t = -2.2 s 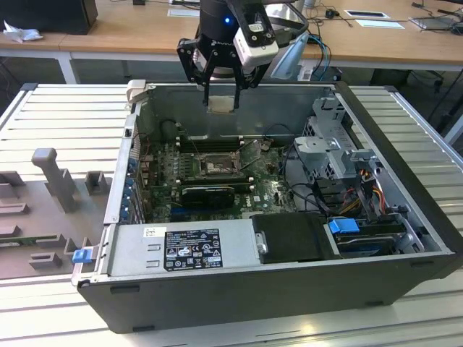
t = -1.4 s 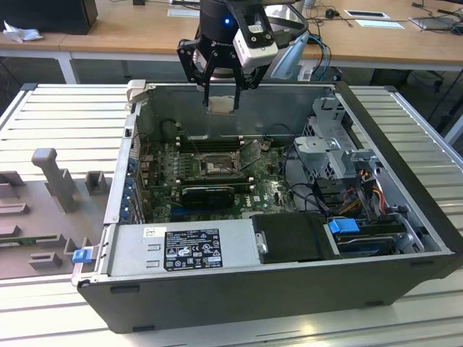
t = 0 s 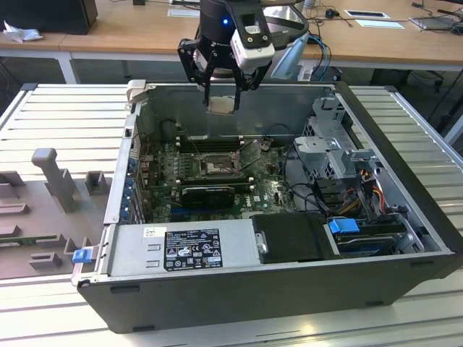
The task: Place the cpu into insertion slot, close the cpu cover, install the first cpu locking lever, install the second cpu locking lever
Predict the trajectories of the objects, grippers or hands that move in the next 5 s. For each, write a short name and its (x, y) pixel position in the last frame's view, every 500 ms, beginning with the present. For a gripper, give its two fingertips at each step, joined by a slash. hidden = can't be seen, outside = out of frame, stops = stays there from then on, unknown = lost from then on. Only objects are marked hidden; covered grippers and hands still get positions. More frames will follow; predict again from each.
gripper: (235, 108)/(210, 105) (235, 108)/(210, 105) (235, 109)/(210, 105) (235, 109)/(210, 105) (235, 109)/(211, 105) (235, 110)/(211, 105) (236, 110)/(211, 105) (236, 111)/(212, 105) (236, 113)/(214, 106) (236, 115)/(215, 106) (237, 117)/(216, 107)

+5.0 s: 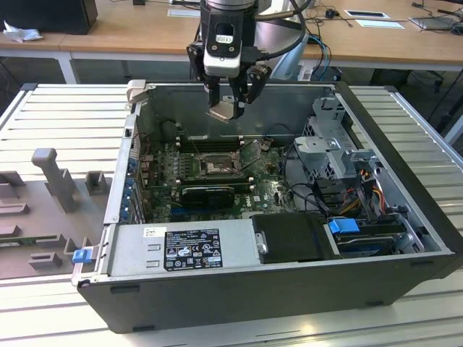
silver CPU chip: (224, 111) (225, 113) (225, 114) (226, 115) (226, 116) (226, 118) (226, 121) (226, 124) (226, 127) (226, 131) (227, 135)
gripper: (237, 117)/(216, 107) (237, 120)/(218, 109) (236, 122)/(220, 110) (236, 124)/(221, 111) (236, 125)/(222, 112) (235, 127)/(224, 113) (235, 130)/(225, 115) (233, 133)/(225, 118) (234, 136)/(227, 121) (232, 139)/(228, 124) (232, 145)/(228, 129)

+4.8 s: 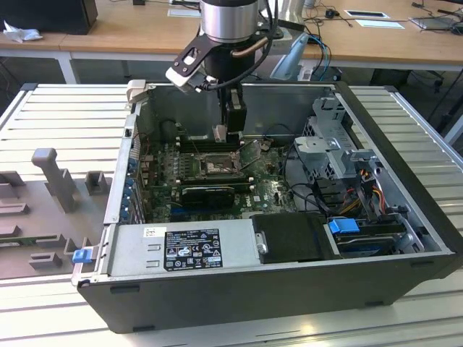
silver CPU chip: (226, 133) (227, 138) (227, 142) (227, 144) (227, 146) (227, 147) (226, 148) (226, 149) stops
gripper: (232, 143)/(228, 127) (231, 149)/(228, 133) (230, 153)/(228, 138) (230, 155)/(227, 139) (229, 156)/(227, 140) (229, 157)/(227, 142) (229, 158)/(227, 143) stops

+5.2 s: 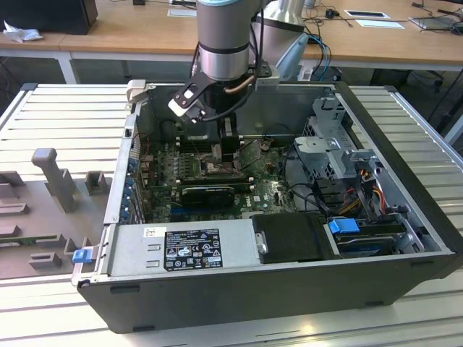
silver CPU chip: (225, 152) (222, 155) (221, 158) (220, 159) (219, 160) stops
gripper: (227, 161)/(225, 147) (223, 164)/(222, 150) (222, 167)/(220, 152) (221, 169)/(220, 155) (221, 171)/(220, 157) (221, 173)/(220, 158) (221, 173)/(220, 159) (220, 173)/(219, 159) (221, 174)/(219, 157) (221, 171)/(219, 155) (221, 166)/(220, 157)

